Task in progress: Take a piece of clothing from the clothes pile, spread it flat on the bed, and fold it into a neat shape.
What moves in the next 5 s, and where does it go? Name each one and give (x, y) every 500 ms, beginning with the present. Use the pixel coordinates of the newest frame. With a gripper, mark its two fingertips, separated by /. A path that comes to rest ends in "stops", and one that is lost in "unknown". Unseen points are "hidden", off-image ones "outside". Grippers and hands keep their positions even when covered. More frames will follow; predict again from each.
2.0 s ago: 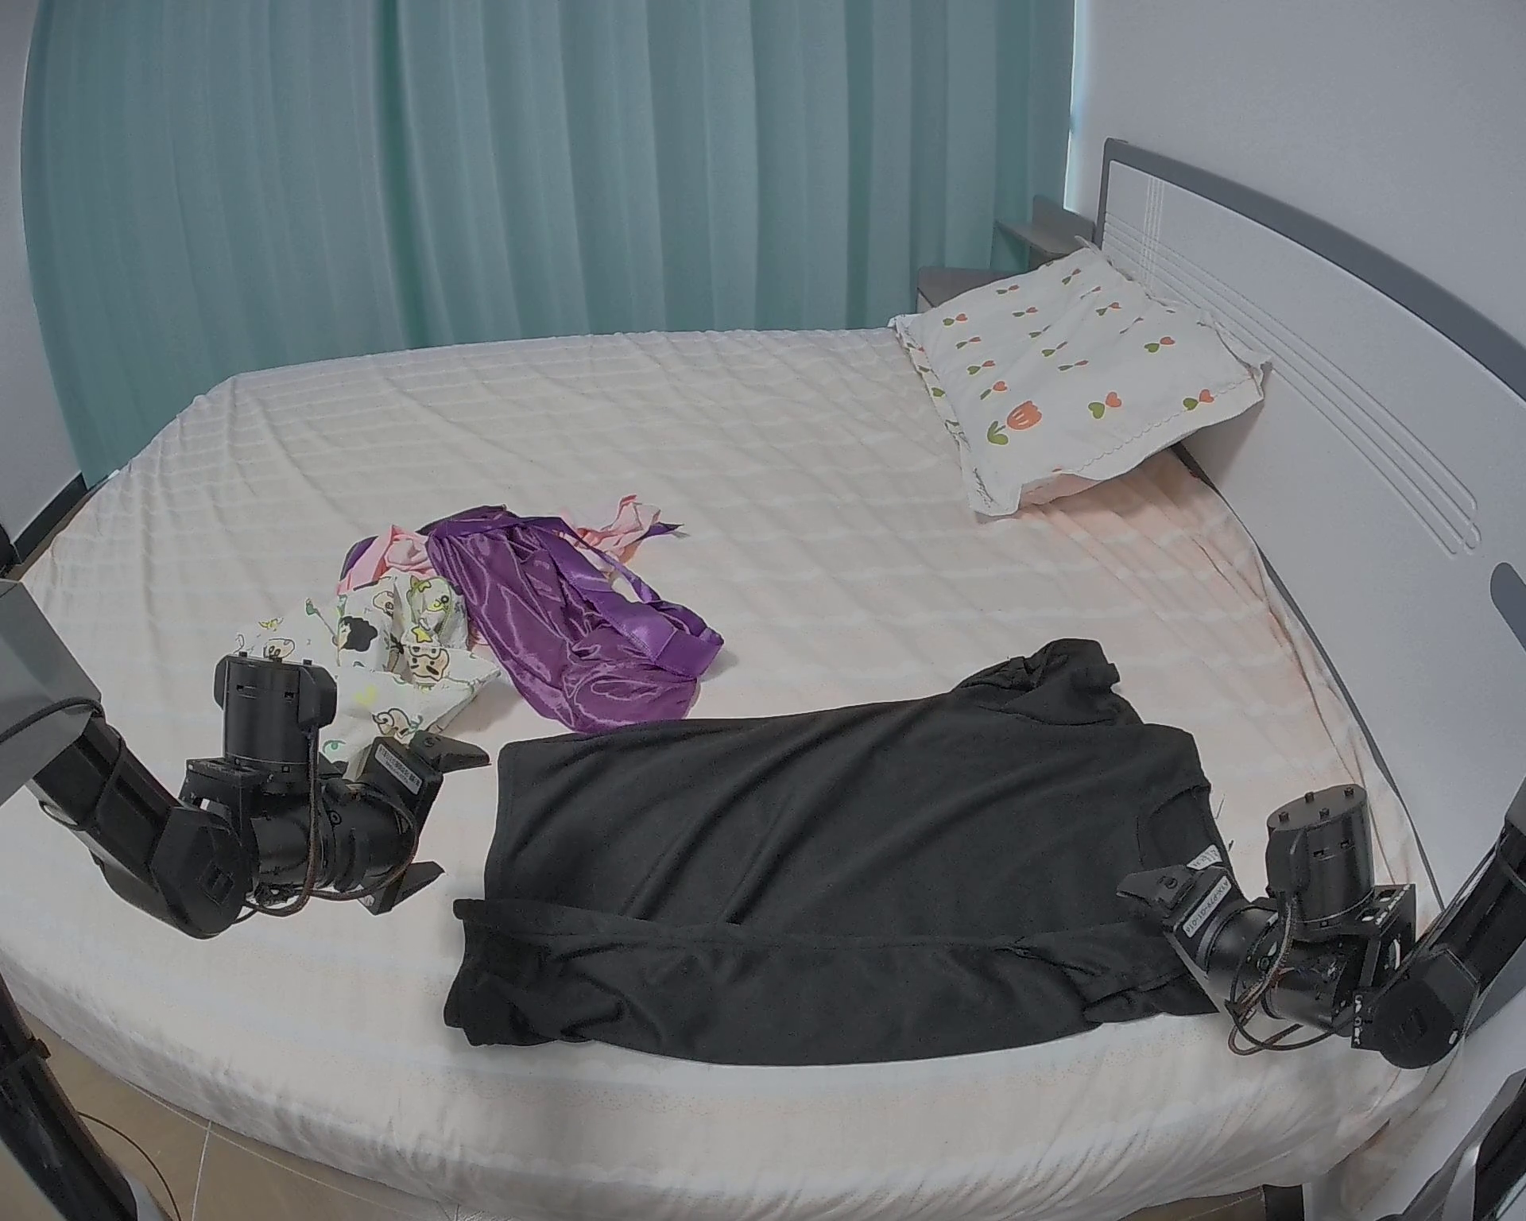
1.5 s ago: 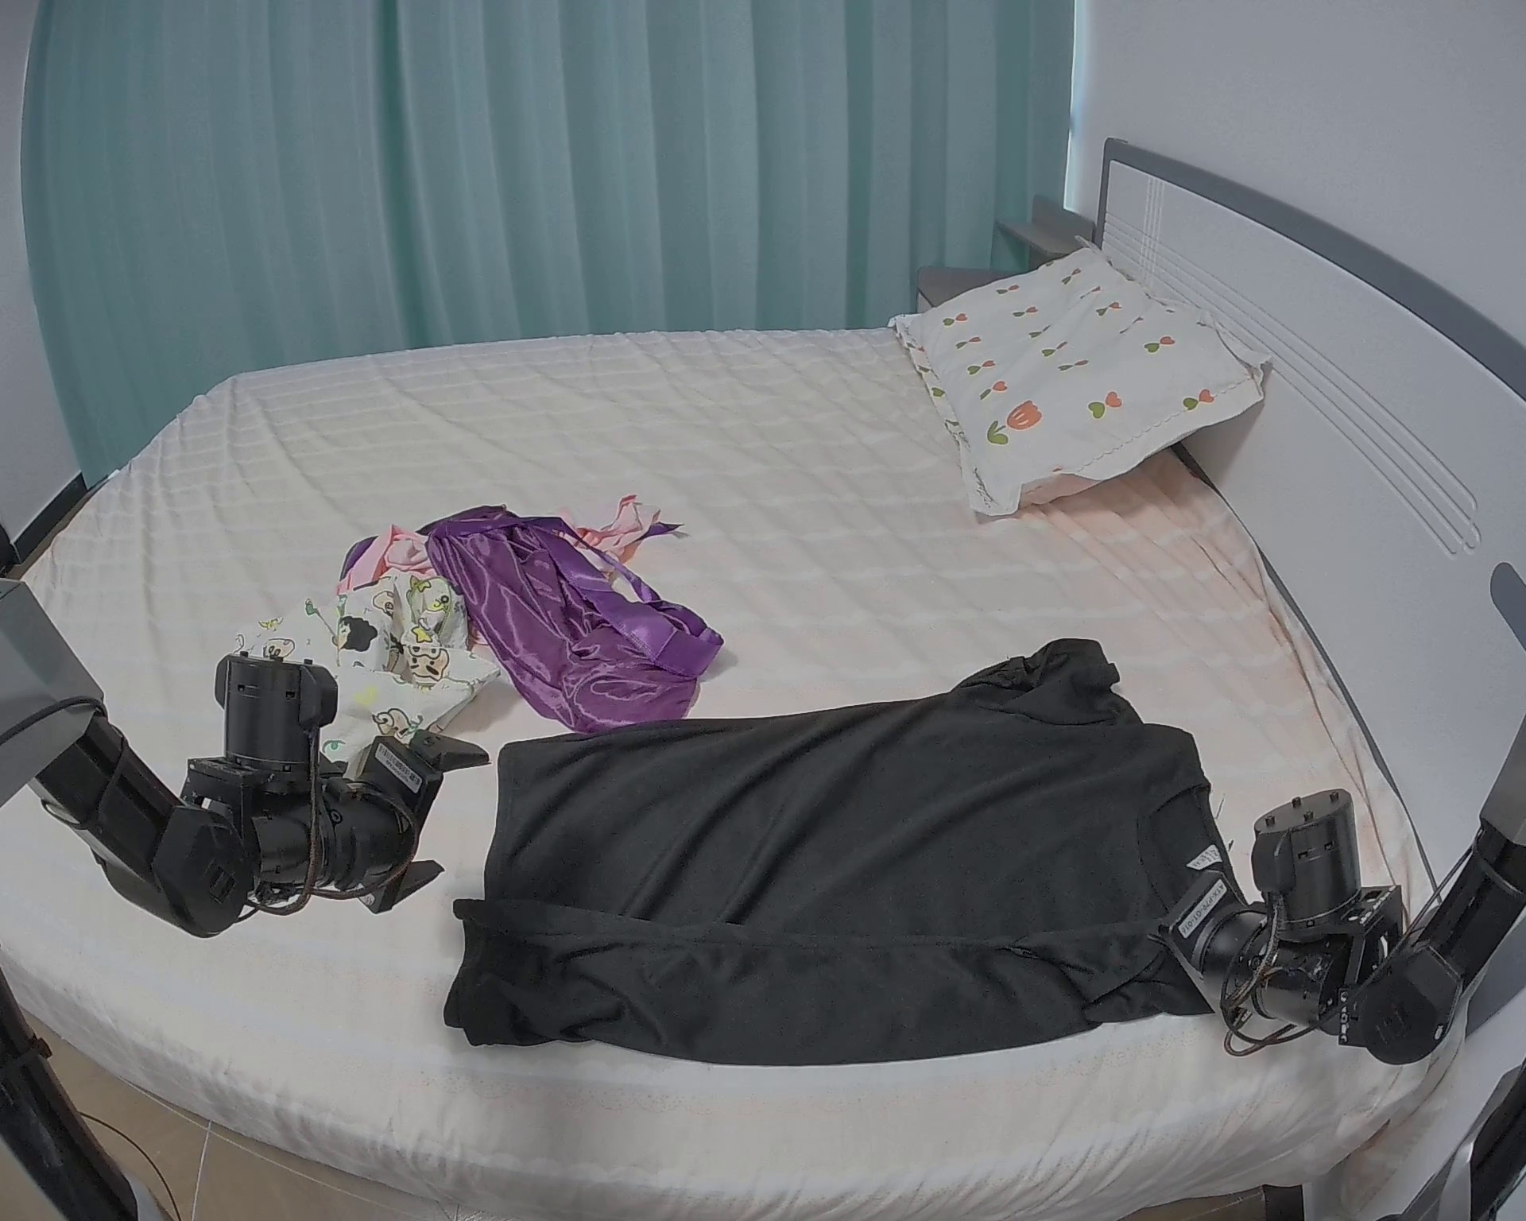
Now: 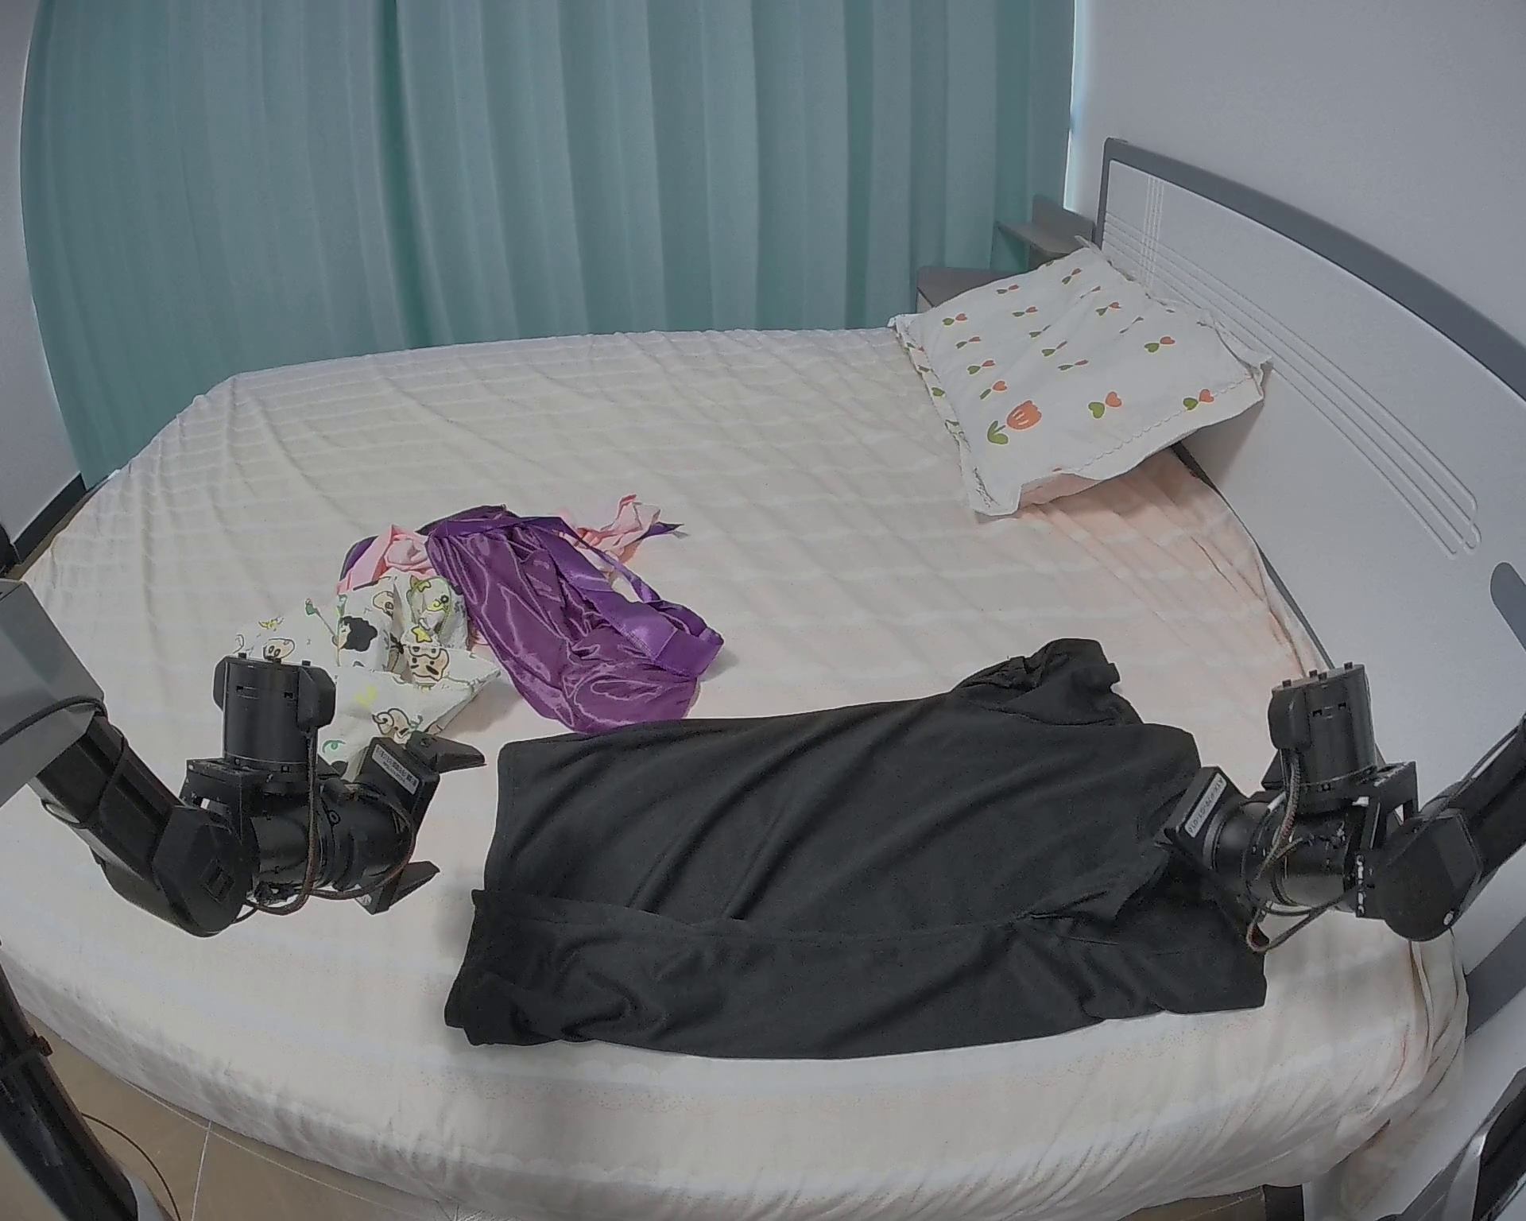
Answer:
robot's left gripper: (436, 865)/(482, 760) (436, 866)/(482, 761) (436, 866)/(482, 761) (443, 871)/(486, 763) (447, 875)/(490, 768) (450, 882)/(493, 775) (463, 894)/(504, 787) (465, 898)/(512, 795) (461, 917)/(535, 849) (476, 918)/(553, 860) (492, 896)/(497, 893)
robot's right gripper: (1161, 833)/(1165, 838) (1174, 951)/(1190, 962) (1171, 942)/(1247, 1001) (1168, 865)/(1234, 930) (1202, 889)/(1208, 895) (1221, 876)/(1224, 880) (1230, 849)/(1233, 854) (1211, 818)/(1256, 892) (1209, 819)/(1256, 892) (1207, 825)/(1255, 896) (1206, 831)/(1256, 899)

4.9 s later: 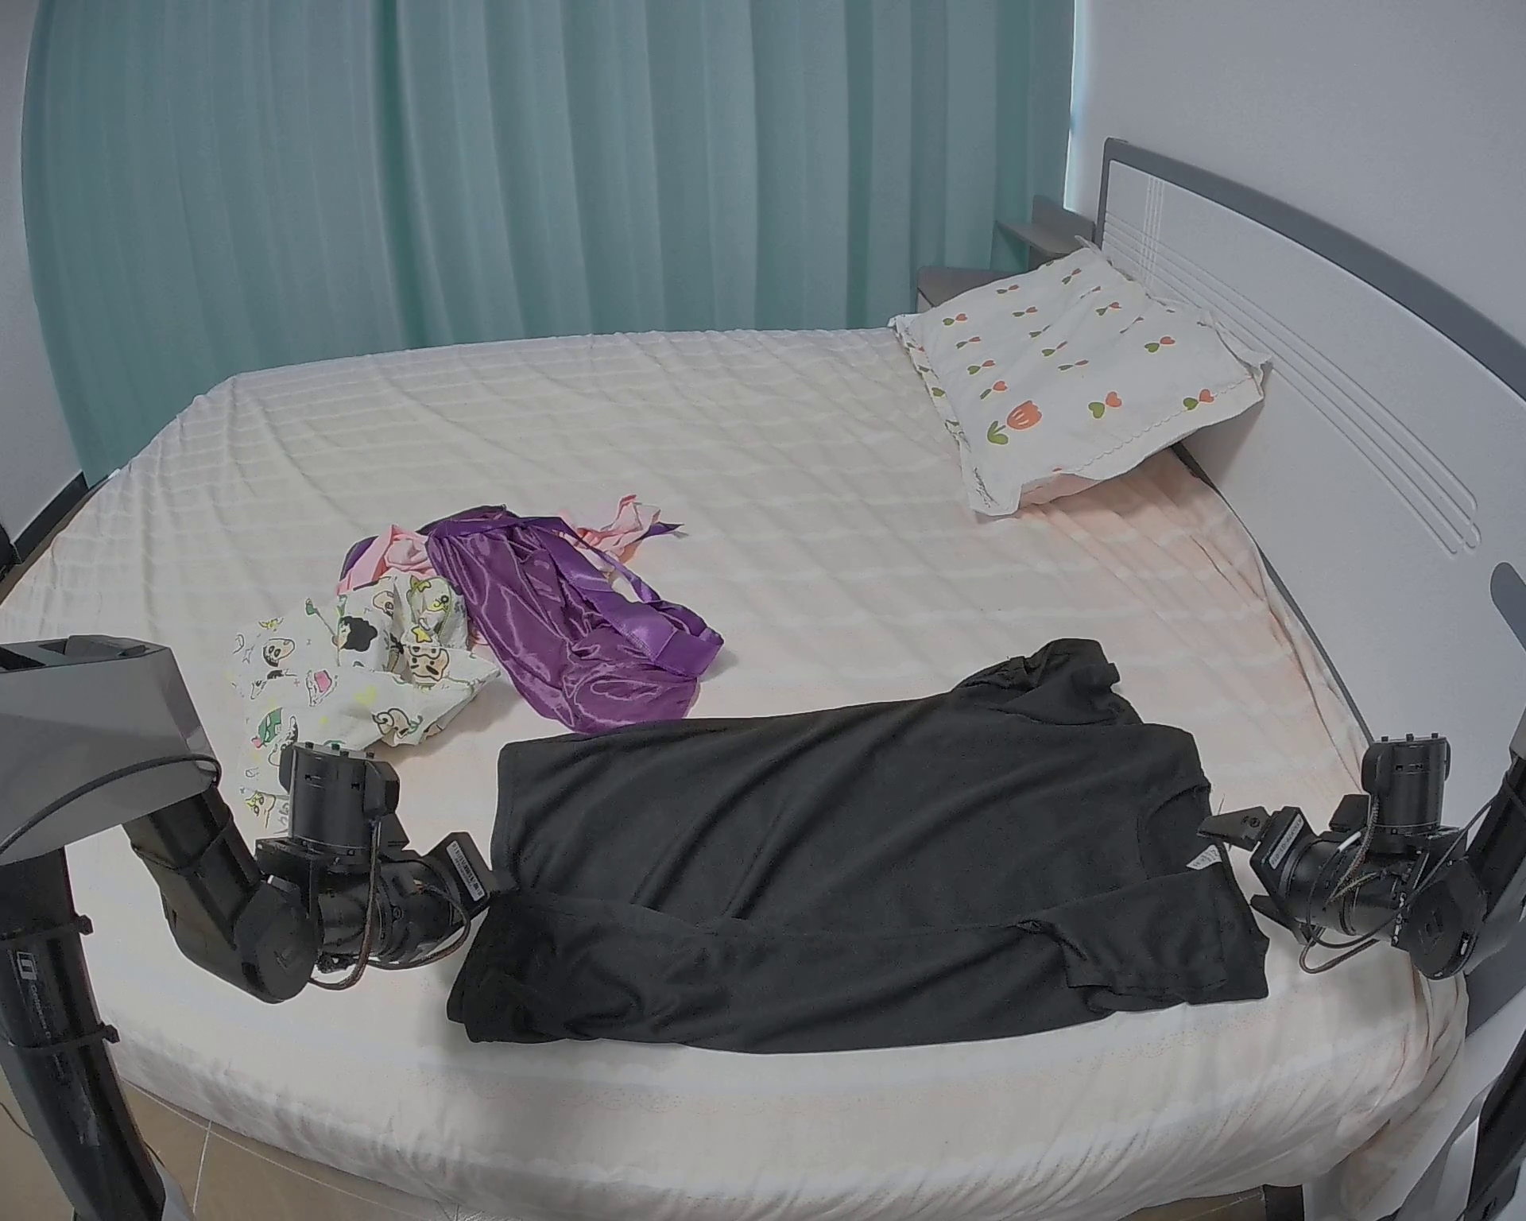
robot's left gripper: (499, 894)/(515, 882) (485, 902)/(490, 897) (486, 902)/(490, 897) (488, 903)/(493, 898) (488, 902)/(493, 897) (488, 904)/(492, 899) (477, 897)/(481, 891) (463, 874)/(467, 868) (460, 856)/(463, 850) (440, 852)/(443, 846) (419, 893)/(422, 886)
robot's right gripper: (1207, 826)/(1255, 897) (1196, 828)/(1253, 881) (1186, 852)/(1237, 891) (1173, 840)/(1224, 873) (1176, 870)/(1200, 885) (1201, 855)/(1204, 856) (1210, 834)/(1212, 836) (1211, 839)/(1214, 841) (1238, 833)/(1240, 835) (1252, 848)/(1254, 850) (1274, 836)/(1275, 838)

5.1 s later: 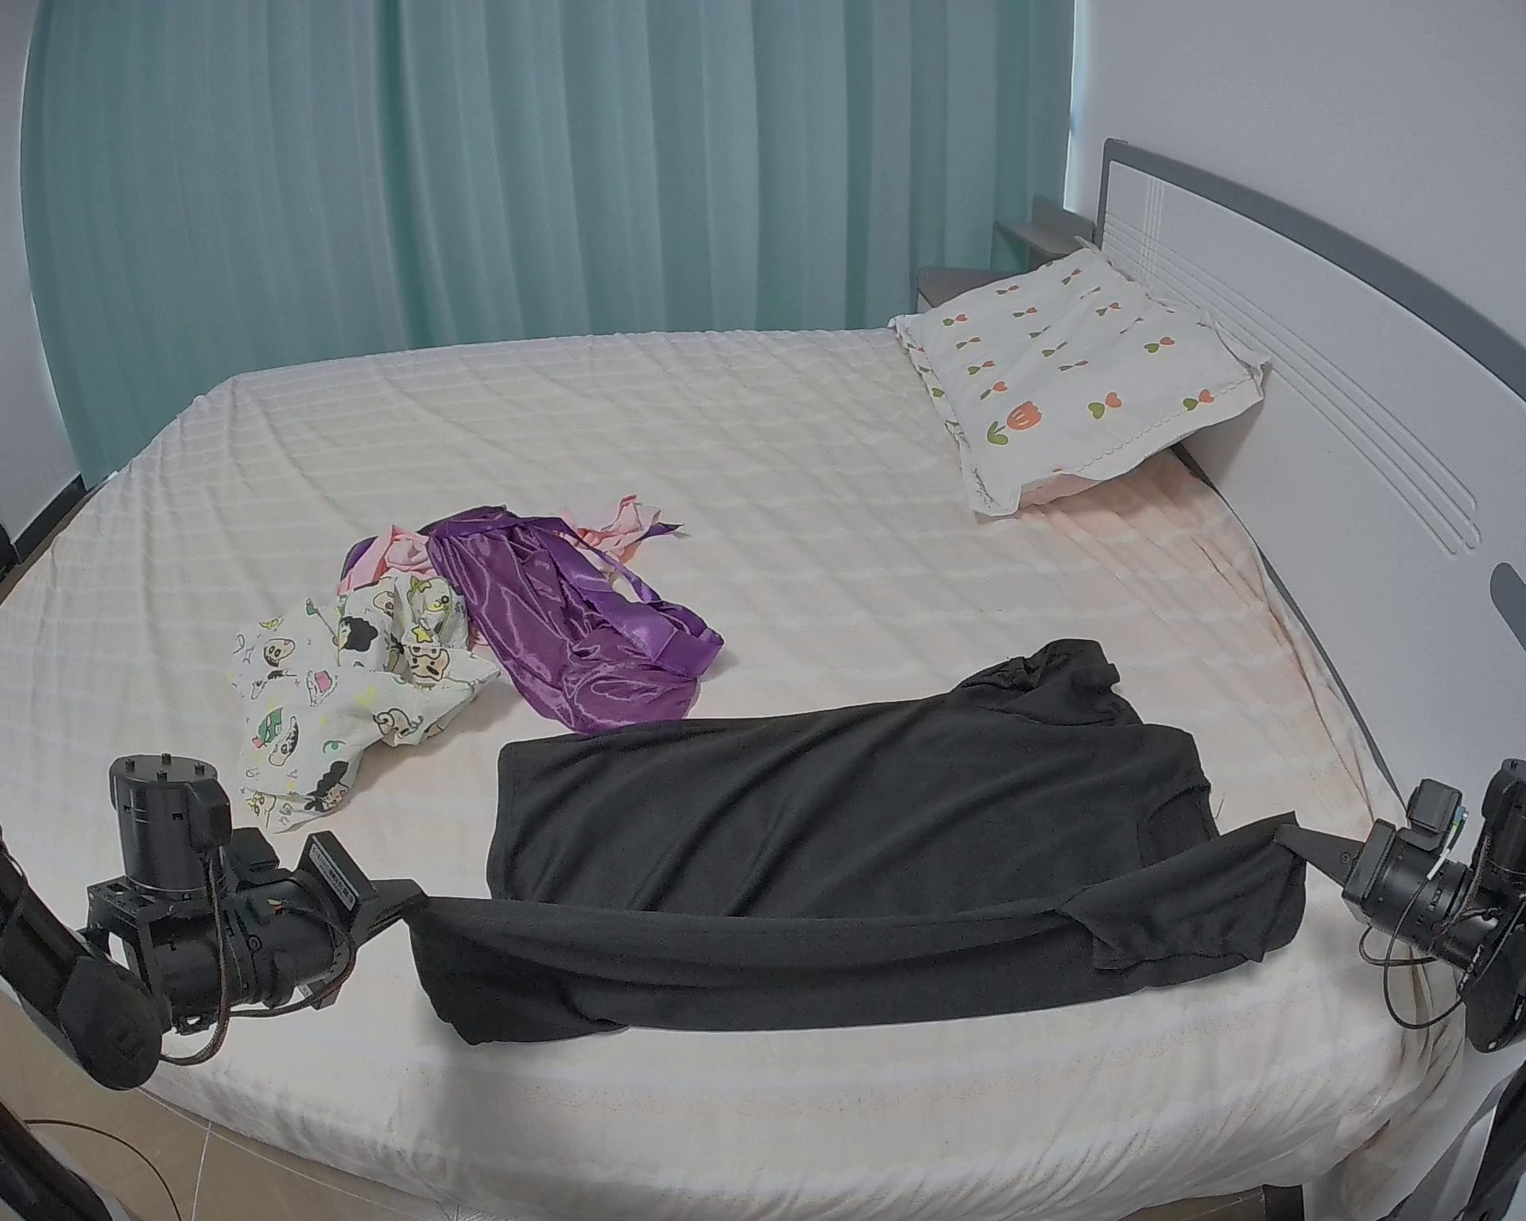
robot's left gripper: (417, 896)/(420, 890) (403, 903)/(406, 896) (393, 947)/(396, 941) (413, 927)/(417, 921) (440, 901)/(443, 895) (464, 908)/(467, 902) (469, 902)/(472, 896) (471, 898)/(476, 890) (451, 935)/(498, 853) (452, 920)/(482, 829) (443, 934)/(471, 843)
robot's right gripper: (1283, 830)/(1284, 832) (1296, 872)/(1298, 873) (1313, 888)/(1315, 889) (1302, 889)/(1305, 890) (1279, 875)/(1281, 876) (1262, 869)/(1264, 870) (1247, 852)/(1249, 853) (1225, 873)/(1229, 875) (1229, 816)/(1266, 864) (1212, 792)/(1245, 876) (1171, 831)/(1199, 923)

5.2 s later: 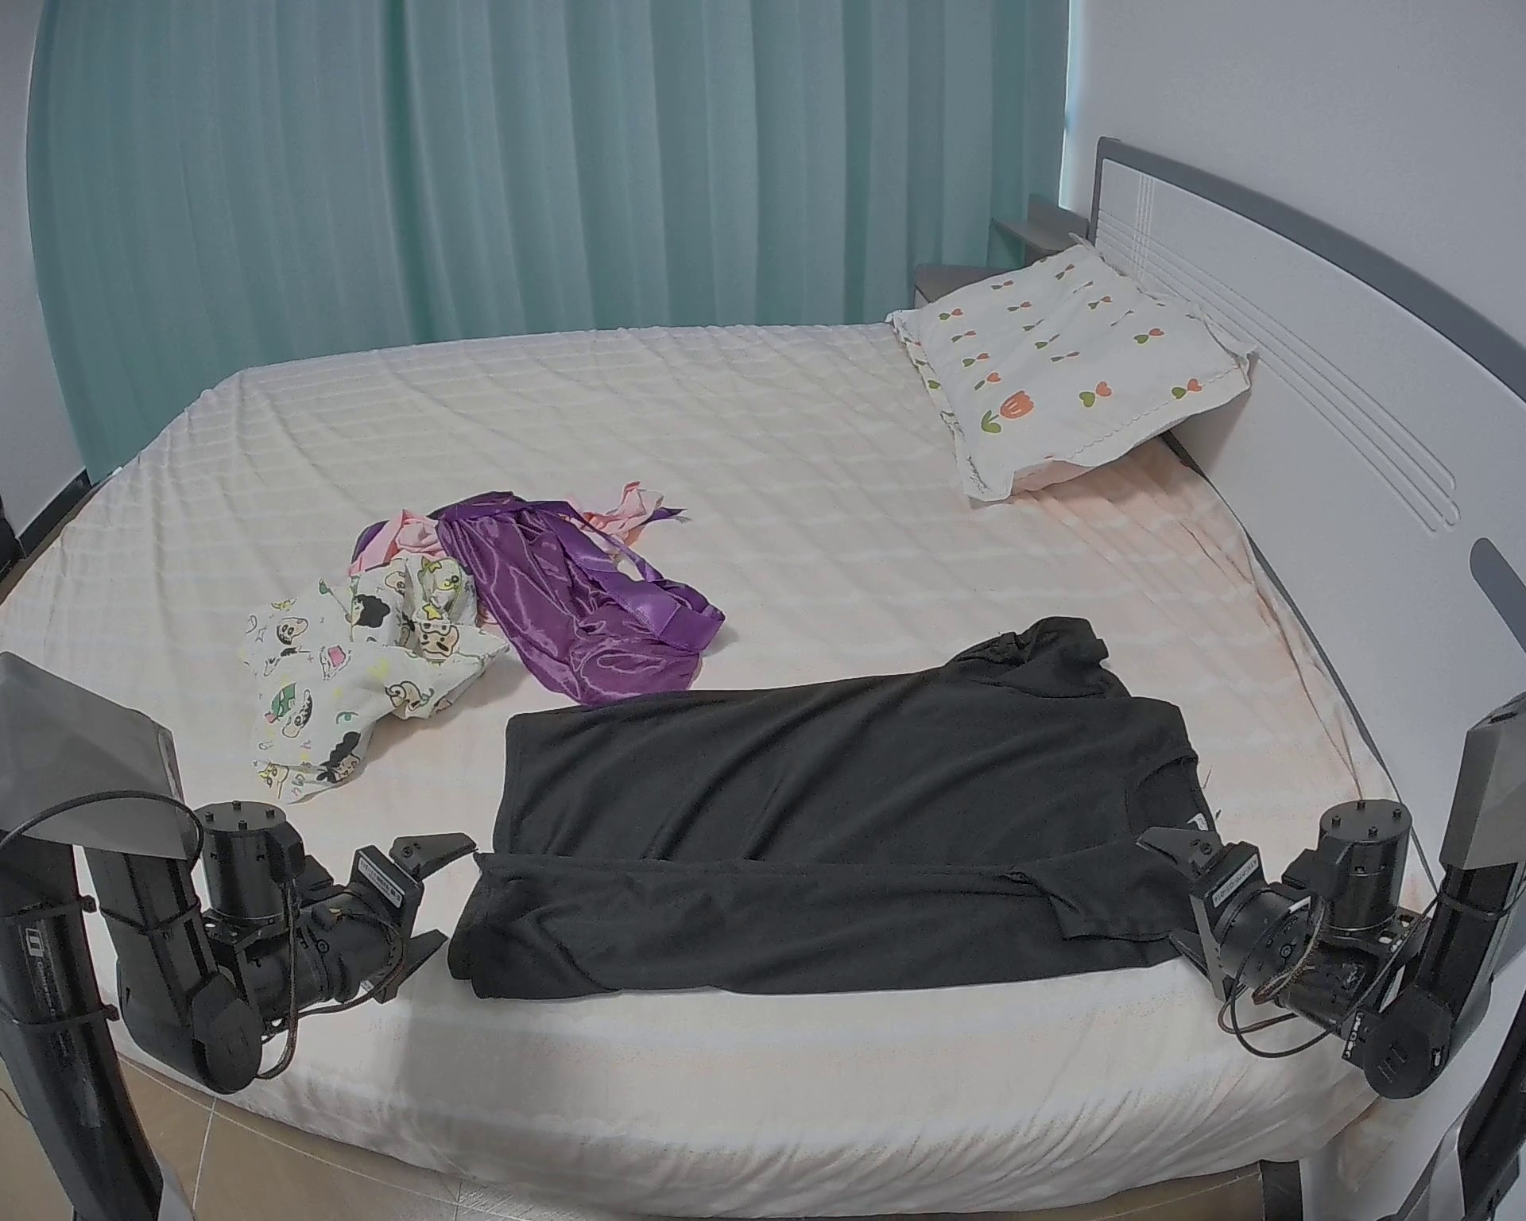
black T-shirt: (858, 827) (858, 827) (858, 827) (858, 827) (858, 827) (859, 836) (861, 856) (861, 874) (849, 882) stops
robot's left gripper: (443, 934)/(471, 843) (443, 937)/(474, 849) (444, 935)/(475, 847) (444, 934)/(475, 846) (444, 936)/(475, 847) (444, 935)/(475, 846) (440, 928)/(469, 839) (439, 931)/(469, 842) (441, 931)/(471, 843) (402, 862)/(437, 777) (403, 787)/(464, 723)
robot's right gripper: (1149, 836)/(1177, 929) (1130, 853)/(1160, 945) (1125, 848)/(1154, 940) (1145, 881)/(1155, 912) (1164, 914)/(1166, 919) (1151, 924)/(1163, 946) (1167, 843)/(1203, 929) (1163, 846)/(1200, 931) (1160, 850)/(1198, 934) (1159, 852)/(1197, 936) (1140, 862)/(1179, 945)

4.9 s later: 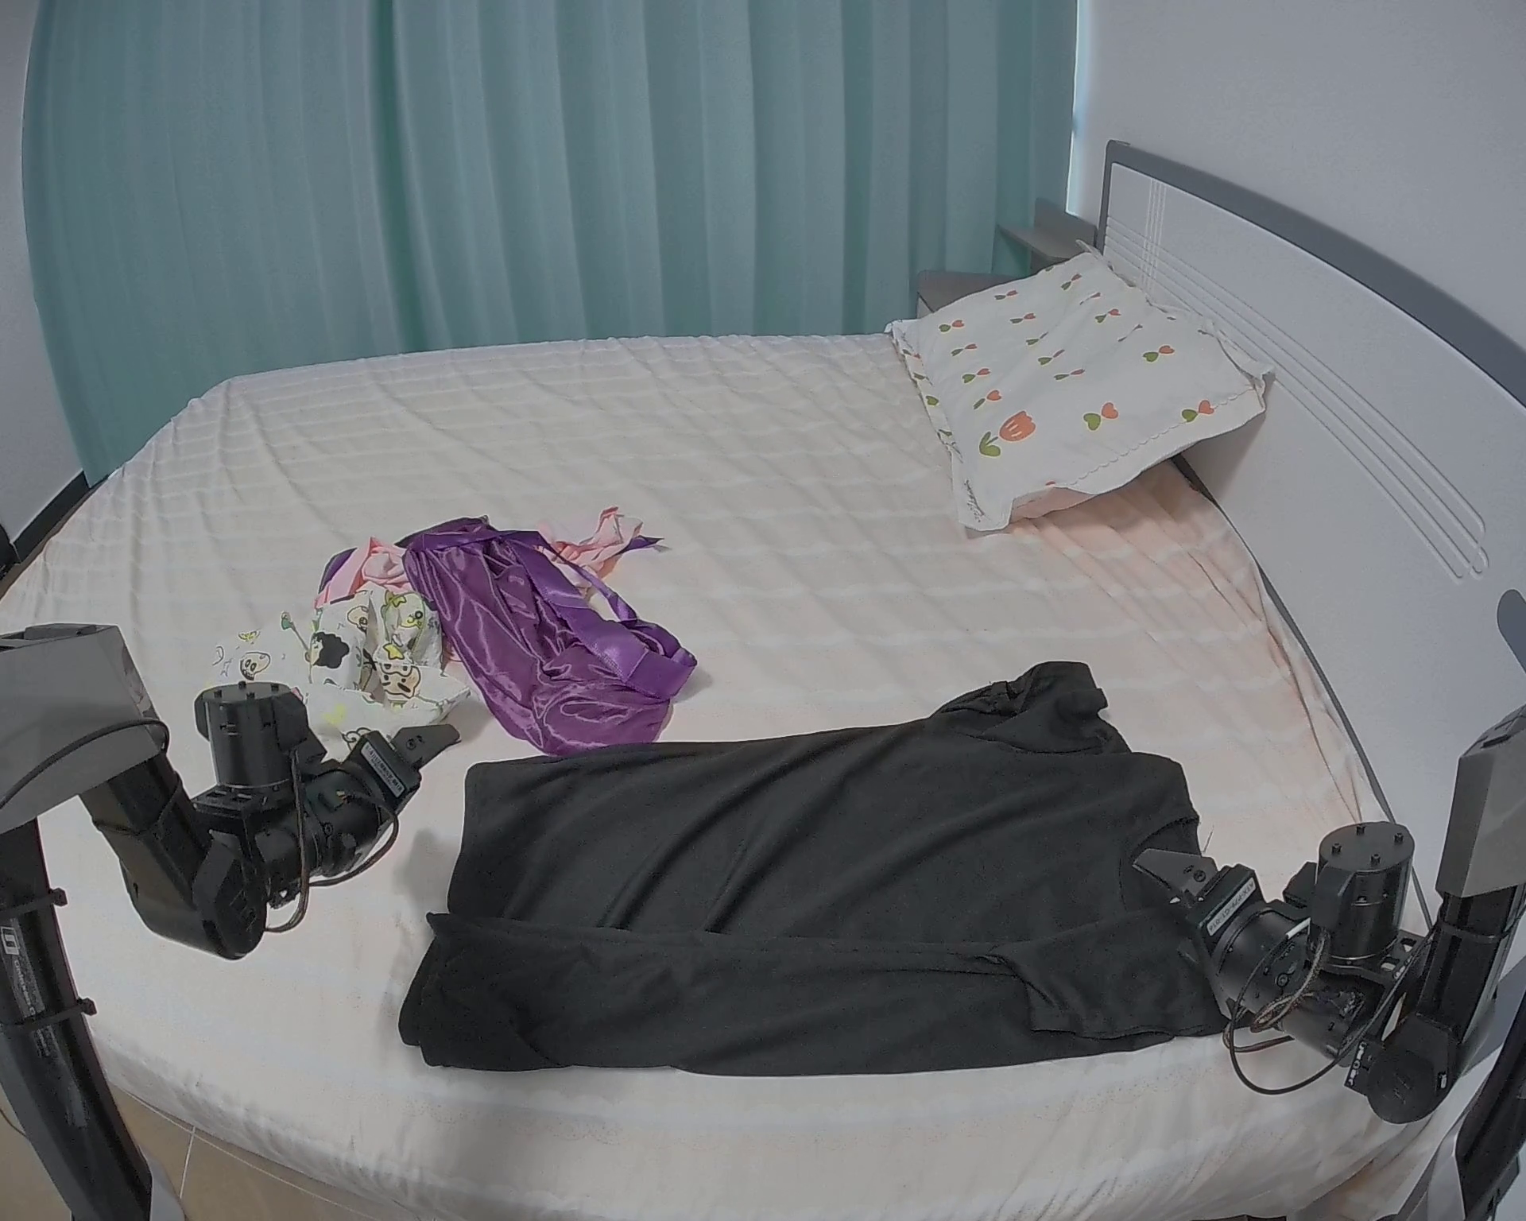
robot's left gripper: (401, 805)/(457, 734) (453, 763)/(523, 712) (462, 769)/(537, 727) (492, 747)/(496, 745) (455, 702)/(459, 700) (433, 687)/(438, 684) (431, 685)/(435, 682) (442, 691)/(446, 687) (438, 690)/(443, 687) (425, 690)/(429, 687) (422, 696)/(426, 692)
robot's right gripper: (1145, 858)/(1184, 942) (1123, 877)/(1164, 961) (1117, 885)/(1159, 967) (1119, 883)/(1164, 962) (1124, 826)/(1179, 888) (1119, 734)/(1177, 788) (1084, 653)/(1145, 695) (1044, 669)/(1095, 697) (1081, 629)/(1084, 631) (1054, 630)/(1107, 663) (1053, 661)/(1105, 691)

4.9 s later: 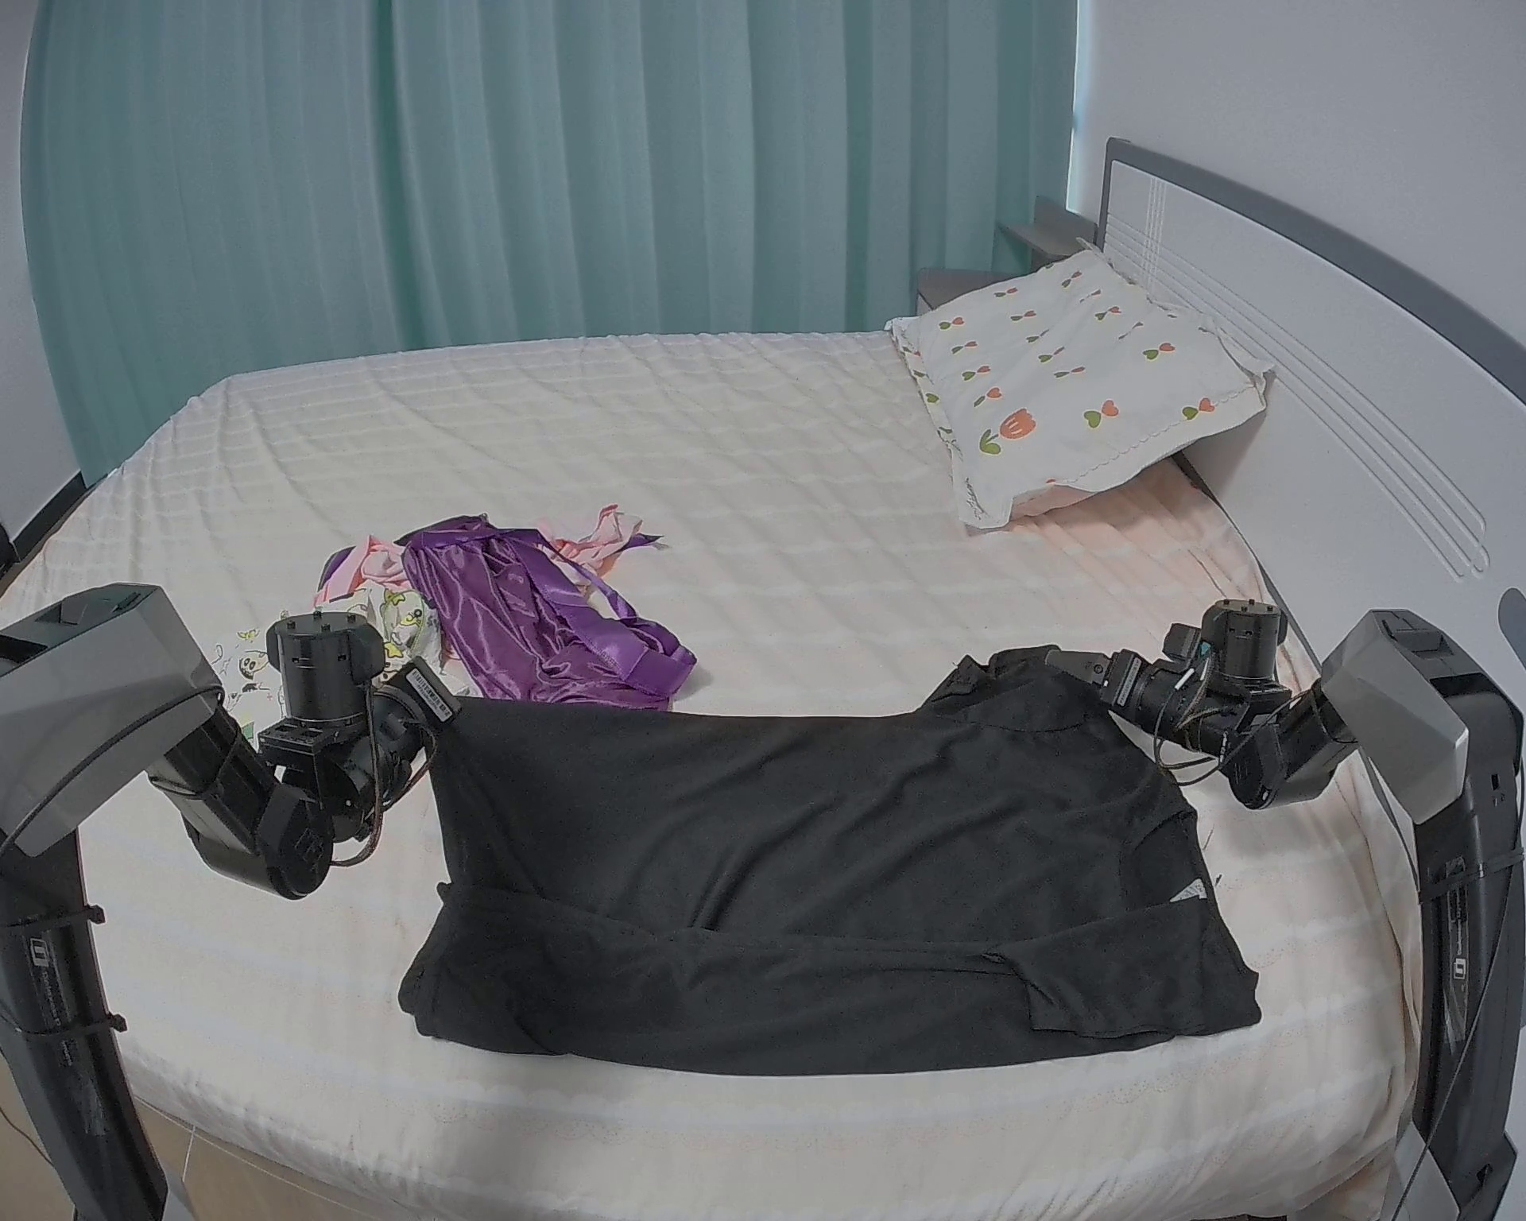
robot's left gripper: (421, 694)/(426, 691) (422, 702)/(427, 698) (408, 692)/(412, 688) (380, 655)/(385, 651) (425, 702)/(481, 651) (450, 741)/(532, 711) (484, 746)/(571, 721) (486, 746)/(571, 720) (516, 739)/(521, 738) (458, 686)/(462, 683) (430, 677)/(435, 674)
robot's right gripper: (1052, 656)/(1103, 690) (1072, 687)/(1093, 696) (1112, 664)/(1114, 666) (1140, 640)/(1142, 642) (1134, 671)/(1137, 673) (1130, 688)/(1132, 690) (1124, 699)/(1126, 701) (1122, 706)/(1124, 708) (1122, 706)/(1124, 708) (1125, 677)/(1127, 679) (1140, 631)/(1143, 633)

